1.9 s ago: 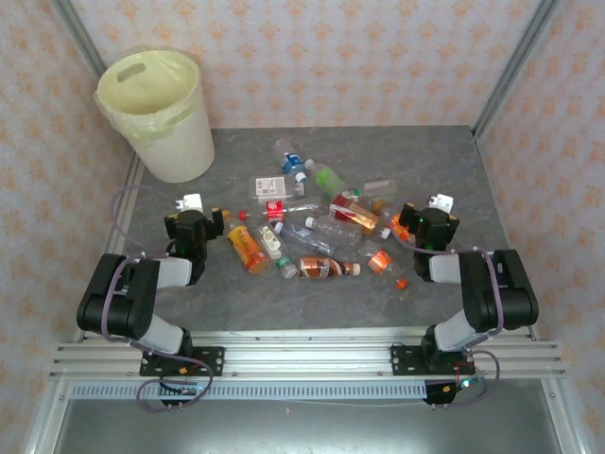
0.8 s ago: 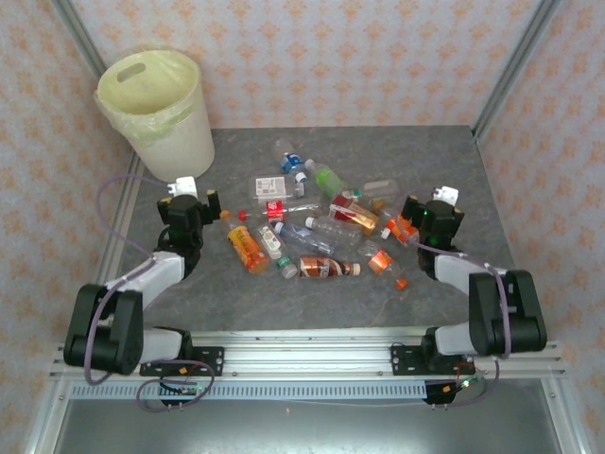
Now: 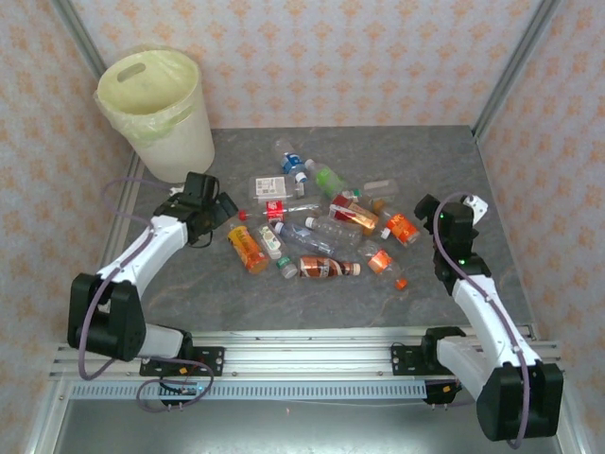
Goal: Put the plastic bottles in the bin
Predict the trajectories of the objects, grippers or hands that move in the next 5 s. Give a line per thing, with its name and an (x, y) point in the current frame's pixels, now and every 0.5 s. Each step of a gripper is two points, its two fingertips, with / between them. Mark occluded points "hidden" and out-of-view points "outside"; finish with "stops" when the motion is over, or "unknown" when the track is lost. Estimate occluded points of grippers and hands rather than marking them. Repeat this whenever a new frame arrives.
orange juice bottle: (245, 244) (245, 244) (246, 246) (244, 246) (231, 229) (201, 186) (172, 128) (144, 66) (147, 68) (169, 79) (182, 86)
cream bin with yellow liner: (158, 115) (158, 115) (158, 115) (158, 115) (158, 115) (158, 115) (158, 115) (158, 115) (158, 115) (164, 116) (174, 121)
robot's left gripper: (199, 228)/(226, 208) (223, 236)/(244, 220) (228, 242)/(247, 228) (228, 240)/(243, 230) (213, 219)/(229, 209) (180, 169)/(197, 158) (133, 101)/(150, 86) (95, 47)/(109, 28) (124, 68)/(138, 54) (150, 74)/(164, 63) (158, 83)/(173, 72)
robot's right gripper: (432, 201)/(459, 222) (423, 207)/(451, 227) (421, 210)/(449, 230) (419, 210)/(447, 229) (405, 203)/(432, 219) (404, 198)/(430, 213) (407, 194)/(432, 210) (409, 195)/(435, 211) (412, 198)/(440, 214) (410, 199)/(438, 215) (405, 201)/(433, 216)

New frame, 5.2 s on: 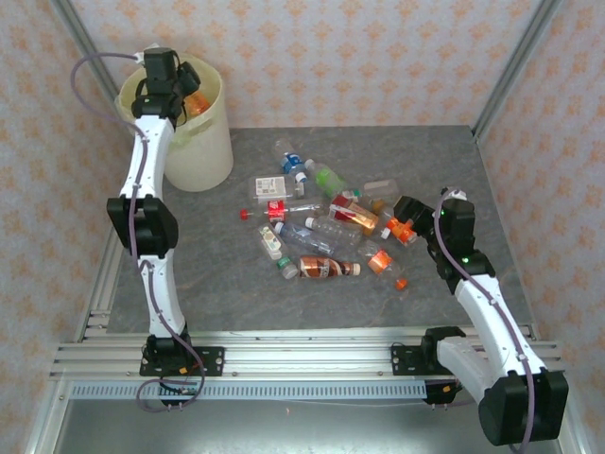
orange juice bottle: (186, 88) hidden hidden hidden (193, 119) stops
clear bottle with orange cap and orange band: (382, 264) (382, 264) (382, 264) (382, 263) (383, 259) (384, 248) (371, 217) (360, 207) (347, 204) (335, 202) (327, 201)
bottle with wide orange label: (397, 223) (397, 223) (397, 223) (397, 223) (398, 221) (402, 216) (402, 205) (402, 205) (403, 210) (404, 214) (405, 215)
robot's left gripper: (169, 84)/(186, 73) (187, 89)/(208, 78) (185, 84)/(209, 71) (226, 122)/(255, 109) (230, 162)/(258, 147) (237, 169)/(264, 153) (259, 171)/(286, 158) (311, 185)/(335, 178) (323, 179)/(342, 174) (326, 181)/(344, 178) (316, 184)/(333, 181)
robot's right gripper: (404, 202)/(432, 216) (403, 202)/(431, 216) (398, 218)/(425, 234) (374, 251)/(402, 263) (368, 262)/(396, 268) (376, 257)/(394, 261) (365, 227)/(382, 229) (341, 205)/(355, 205) (334, 204)/(348, 204) (323, 208)/(338, 204) (317, 208)/(345, 202)

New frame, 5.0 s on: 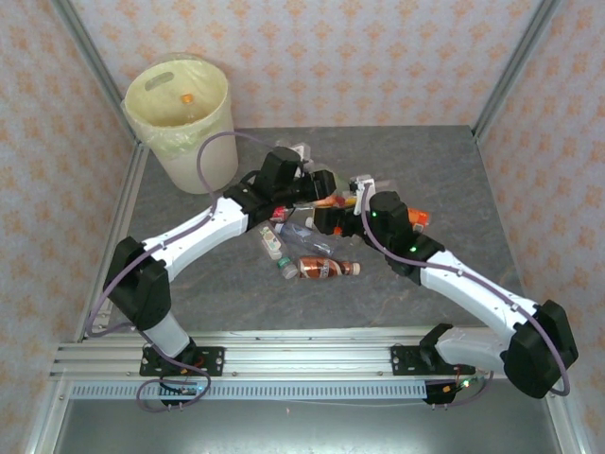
clear bottle with orange cap and orange band: (326, 201) (285, 186) (214, 137) (171, 96) (154, 84) hidden hidden hidden hidden hidden hidden
robot's left gripper: (315, 184)/(332, 180) (270, 171)/(288, 164) (195, 129)/(216, 119) (145, 83)/(166, 70) (115, 76)/(133, 62) (122, 96)/(140, 85) (117, 106)/(140, 90) (128, 96)/(158, 74) (169, 74)/(202, 52) (236, 109)/(269, 98) (267, 168)/(296, 157)
robot's right gripper: (317, 208)/(345, 201) (347, 194)/(380, 197) (361, 196)/(395, 205) (358, 197)/(392, 205) (359, 199)/(393, 206) (364, 201)/(398, 209) (374, 207)/(408, 217) (381, 210)/(414, 223) (391, 215)/(420, 231) (379, 233)/(411, 242) (353, 254)/(385, 255)

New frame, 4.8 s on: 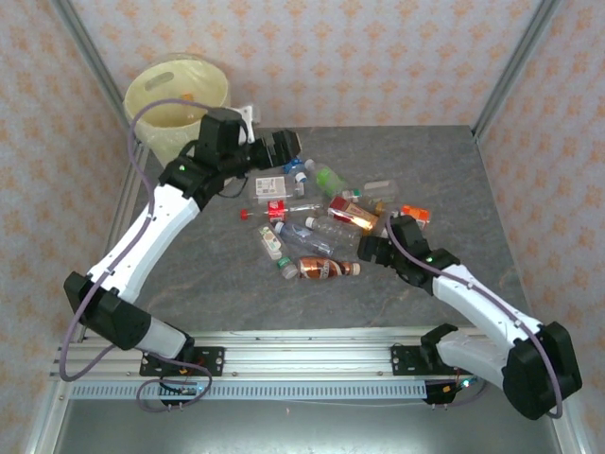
brown coffee bottle: (327, 268) (327, 268) (327, 268) (325, 264) (324, 260) (321, 251) (314, 218) (308, 207) (302, 210) (295, 213) (283, 206)
robot's left gripper: (264, 149)/(295, 141) (260, 185)/(289, 171) (245, 191)/(275, 176) (241, 196)/(271, 181) (239, 197)/(269, 181) (245, 197)/(275, 181) (264, 195)/(291, 182) (276, 200)/(304, 188) (282, 204)/(308, 193) (285, 201)/(301, 194) (267, 190)/(282, 181)
robot's right gripper: (366, 245)/(398, 251) (335, 264)/(364, 255) (339, 280)/(356, 252) (336, 281)/(344, 259) (338, 280)/(343, 267) (331, 265)/(335, 256) (313, 235)/(320, 231) (306, 231)/(314, 226) (301, 234)/(309, 228) (296, 236)/(310, 226) (300, 229)/(327, 212)

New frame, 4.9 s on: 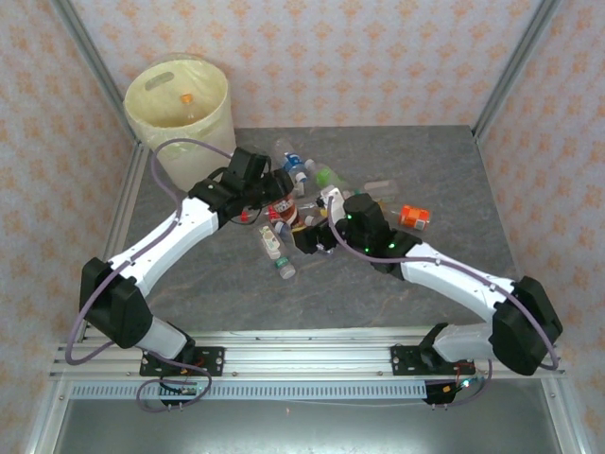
brown coffee bottle: (285, 207) (269, 197) (241, 143) (194, 104) (166, 86) (171, 101) hidden hidden hidden hidden hidden
robot's left gripper: (271, 192)/(287, 183) (253, 181)/(269, 172) (224, 129)/(240, 119) (165, 80)/(184, 67) (133, 79)/(149, 64) (145, 99)/(157, 84) (153, 117)/(169, 99) (154, 108)/(172, 85) (154, 87)/(183, 55) (213, 190)/(245, 171) (230, 238)/(261, 222)
robot's right gripper: (295, 231)/(321, 213) (332, 206)/(366, 201) (352, 195)/(389, 196) (358, 193)/(395, 195) (369, 194)/(407, 201) (372, 198)/(411, 205) (364, 204)/(402, 210) (366, 205)/(402, 215) (370, 208)/(405, 219) (373, 208)/(406, 222) (375, 208)/(406, 224)

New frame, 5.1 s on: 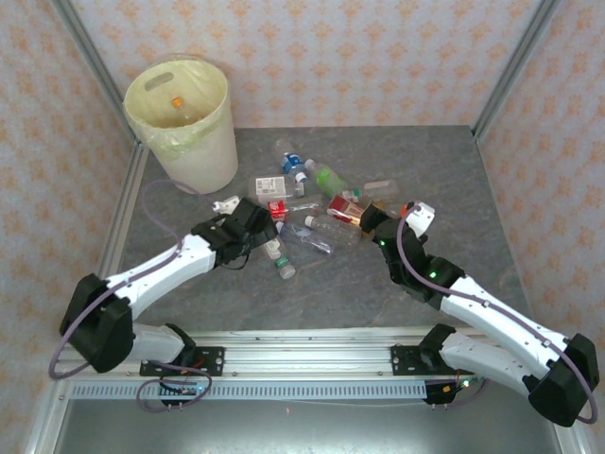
clear bottle with white label and green neck: (275, 250) (275, 250) (274, 247) (273, 244) (271, 241) (279, 207) (270, 163) (228, 110) (185, 83) hidden hidden
robot's left gripper: (234, 240)/(266, 225) (244, 244)/(275, 230) (252, 245)/(277, 233) (259, 242)/(276, 234) (260, 231)/(277, 224) (266, 190)/(284, 184) (260, 145)/(279, 140) (201, 94)/(219, 83) (149, 73)/(164, 55) (138, 93)/(148, 73) (142, 118)/(149, 96)

